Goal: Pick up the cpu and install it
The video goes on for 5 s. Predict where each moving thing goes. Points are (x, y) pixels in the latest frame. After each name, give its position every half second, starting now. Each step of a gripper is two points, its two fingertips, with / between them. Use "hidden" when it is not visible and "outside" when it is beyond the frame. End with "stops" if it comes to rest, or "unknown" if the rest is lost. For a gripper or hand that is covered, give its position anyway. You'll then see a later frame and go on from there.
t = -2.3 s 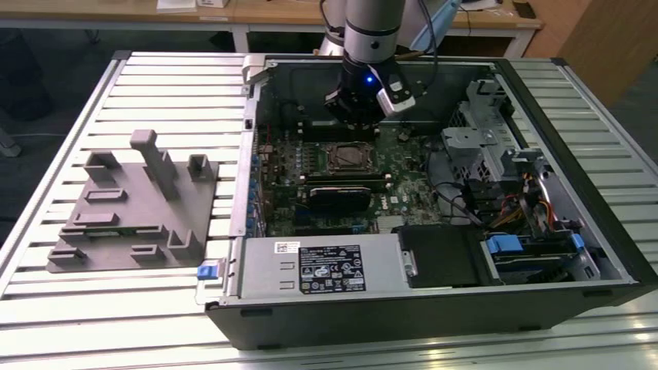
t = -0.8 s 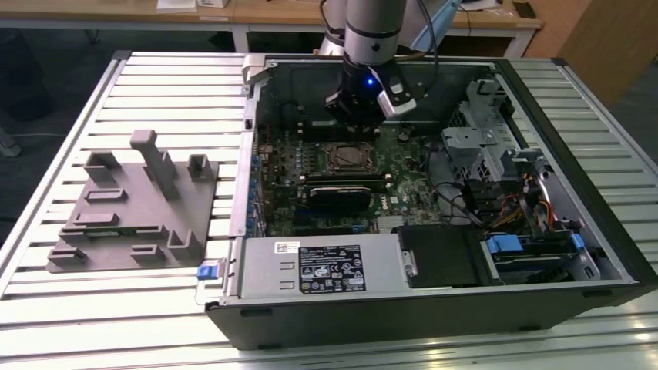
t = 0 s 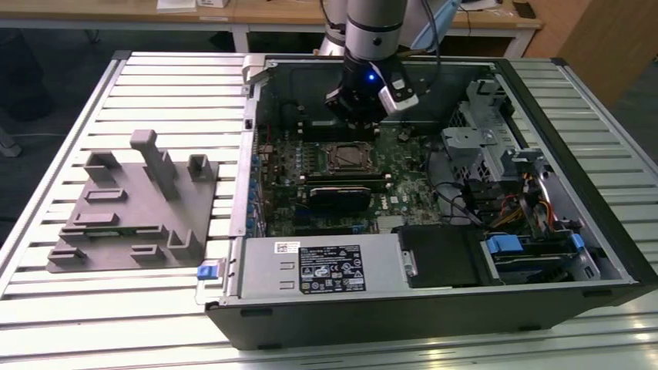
gripper: (357, 139)/(357, 139) (358, 135)/(358, 135) (359, 138)/(358, 138) (360, 144)/(359, 144) (358, 148)/(358, 148) (358, 152)/(358, 152) (359, 158)/(359, 158) (360, 160)/(359, 160) (360, 162)/(360, 162) (356, 165)/(355, 165) (348, 166)/(347, 166)

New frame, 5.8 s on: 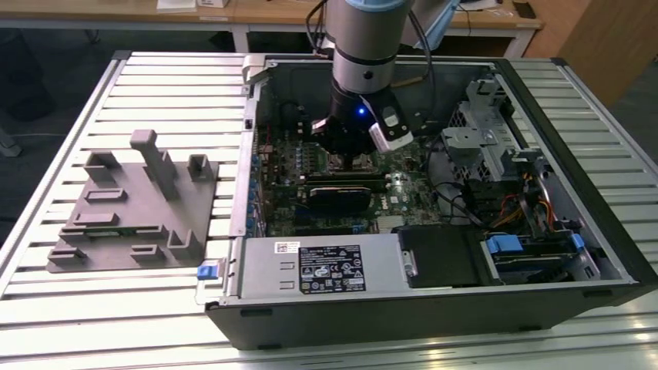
gripper: (346, 169)/(346, 169) (344, 169)/(344, 169) (340, 169)/(340, 169) (337, 170)/(337, 170) (336, 172)/(336, 172) (333, 172)/(333, 172) stops

